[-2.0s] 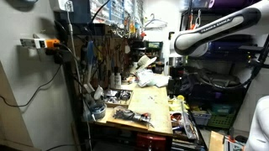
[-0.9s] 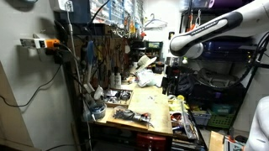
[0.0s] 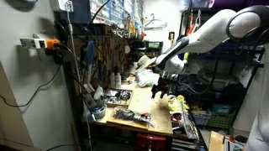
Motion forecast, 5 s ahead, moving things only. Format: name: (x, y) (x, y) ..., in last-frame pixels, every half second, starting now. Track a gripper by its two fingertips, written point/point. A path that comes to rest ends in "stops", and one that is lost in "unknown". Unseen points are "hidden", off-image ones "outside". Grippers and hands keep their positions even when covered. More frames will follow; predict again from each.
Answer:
small clear plastic packet: (151, 98) (151, 98) (151, 98) (151, 98) (151, 98) (151, 98) (151, 99) (150, 97) (149, 91) stops
gripper: (161, 98)/(153, 98) (161, 99)/(154, 99) (161, 99)/(154, 98) (161, 98)/(154, 98) (158, 100)/(152, 99) (156, 100)/(151, 99) (153, 100)/(152, 100) (152, 98)/(152, 98) (150, 92)/(150, 92) stops

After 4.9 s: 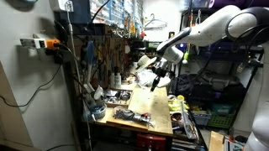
small clear plastic packet: (150, 91) (147, 91) (129, 94) (117, 98) (113, 99) (109, 99) stops
gripper: (152, 92)/(152, 92) (149, 91)/(149, 91) (131, 95)/(131, 95) (118, 99)/(118, 99) (109, 104)/(109, 104) (106, 105)/(106, 105) (106, 106)/(106, 106) (105, 107)/(105, 107) (105, 104)/(102, 103) (116, 96)/(114, 96) (131, 93)/(132, 94)

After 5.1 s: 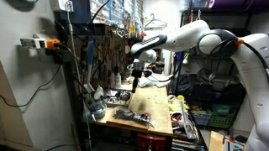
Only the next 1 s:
gripper: (133, 93)/(134, 93) (145, 85)/(144, 86) (156, 79)/(153, 82)

